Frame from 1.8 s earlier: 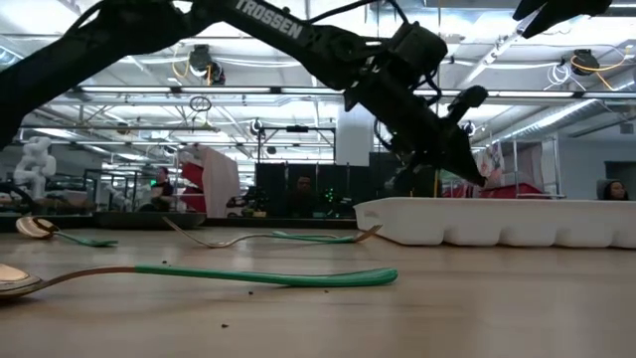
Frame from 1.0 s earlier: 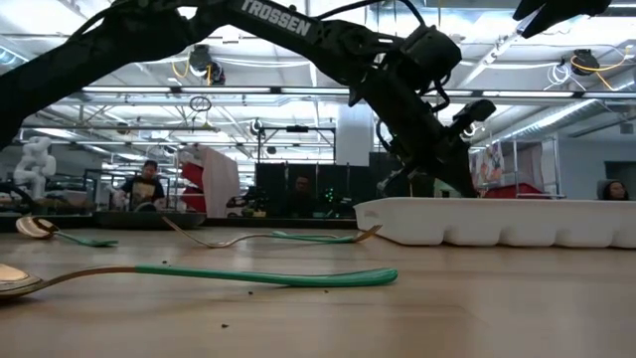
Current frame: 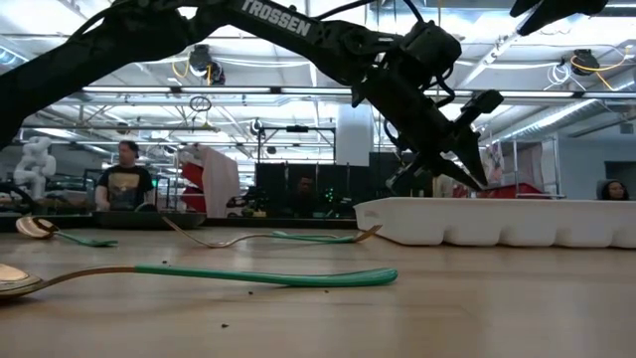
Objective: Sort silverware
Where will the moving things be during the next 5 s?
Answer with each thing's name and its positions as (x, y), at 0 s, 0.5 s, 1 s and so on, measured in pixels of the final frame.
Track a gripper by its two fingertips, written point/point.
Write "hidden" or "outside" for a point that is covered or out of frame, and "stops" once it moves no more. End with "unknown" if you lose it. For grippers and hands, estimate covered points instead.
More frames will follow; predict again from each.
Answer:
robot's left gripper: (483, 189)/(488, 183) (497, 65)/(501, 57) (320, 13)/(321, 8) (196, 48)/(192, 42) (91, 150)/(82, 146) (75, 191)/(68, 190) (57, 193)/(47, 190) (117, 188)/(112, 185) (105, 166)/(99, 163) (155, 87)/(151, 83) (142, 125)/(138, 123)
robot's right gripper: (512, 17)/(520, 34) (516, 18)/(521, 34) (525, 16)/(528, 33) (526, 17)/(529, 33) (520, 14)/(524, 32) (518, 16)/(522, 33) (521, 13)/(523, 32) (524, 12)/(524, 32) (533, 9)/(529, 31) (532, 8)/(526, 35) (532, 15)/(527, 41)

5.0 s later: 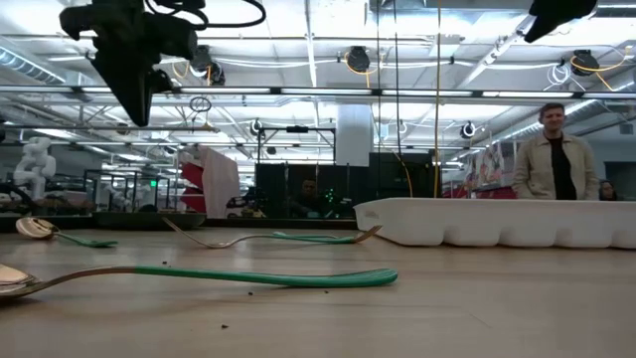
robot's left gripper: (142, 125)/(138, 123) (138, 123)/(135, 120) (126, 136)/(107, 121) (106, 174)/(80, 166) (102, 172)/(74, 166) (180, 131)/(165, 117) (93, 211)/(64, 208) (82, 229)/(52, 231) (70, 242)/(38, 245) (59, 244)/(52, 244) (57, 240)/(56, 240)

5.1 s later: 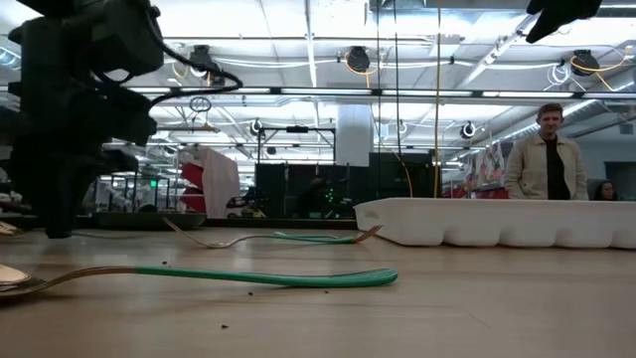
gold spoon with green handle: (55, 232) (85, 189) (151, 95) (183, 63) (219, 53) (262, 61) (311, 73) (360, 85) (378, 101) (388, 118) (392, 135)
robot's left gripper: (56, 236)/(55, 236) (95, 188)/(94, 188) (165, 101)/(164, 100) (208, 63)/(208, 62) (241, 69)/(242, 68) (265, 77)/(266, 77) (327, 96)/(327, 95) (374, 98)/(374, 97) (381, 133)/(382, 133) (376, 142)/(377, 142) (403, 134)/(403, 133)
robot's right gripper: (529, 14)/(529, 41) (529, 14)/(529, 41) (529, 15)/(528, 41) (528, 13)/(527, 40) (522, 7)/(522, 36) (518, 2)/(519, 33) outside/(515, 30) outside/(515, 30) outside/(515, 30) stops

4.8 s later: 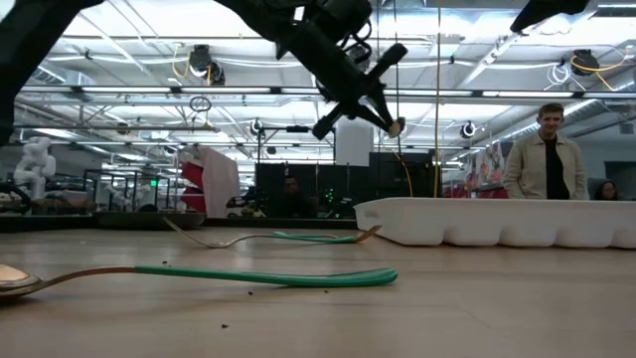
gold spoon with green handle: (394, 128) (390, 145) (394, 161) (397, 178) (396, 192) hidden hidden hidden hidden hidden hidden
robot's left gripper: (394, 132)/(395, 132) (387, 150)/(388, 149) (394, 163)/(395, 162) (398, 180)/(399, 179) (397, 193)/(397, 193) (398, 200)/(399, 200) (399, 209)/(399, 209) (392, 215)/(393, 214) (395, 221)/(396, 221) (401, 219)/(410, 214) (409, 203)/(417, 197)

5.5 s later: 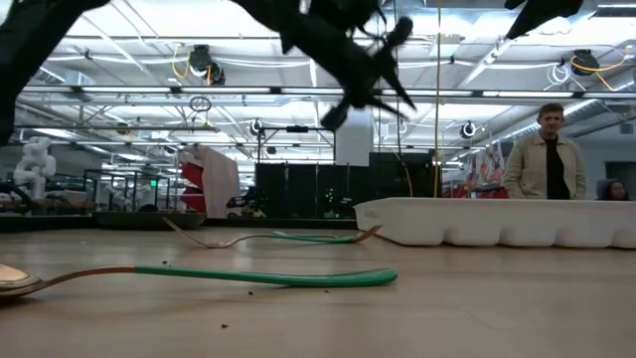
robot's left gripper: (410, 121)/(418, 112) outside outside outside outside outside outside outside outside outside outside
robot's right gripper: (506, 10)/(509, 38) (504, 4)/(506, 34) outside/(501, 30) outside/(478, 20) outside/(376, 19) outside/(297, 45) (204, 22)/(207, 79) (178, 137)/(187, 162) (136, 173)/(160, 186) (126, 254)/(152, 240) (115, 268)/(139, 252)

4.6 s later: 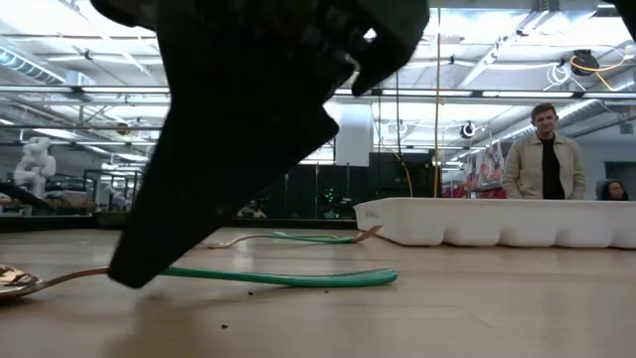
gold spoon with green handle: (184, 276) (184, 276) (179, 274) (181, 272) (179, 176) (214, 63) hidden hidden hidden hidden (434, 88)
robot's right gripper: (119, 264)/(147, 247) (115, 288)/(138, 269) (135, 285)/(139, 280) (149, 285)/(149, 285) (180, 184)/(180, 184) (239, 69)/(239, 69) outside outside outside outside (442, 99)/(442, 99)

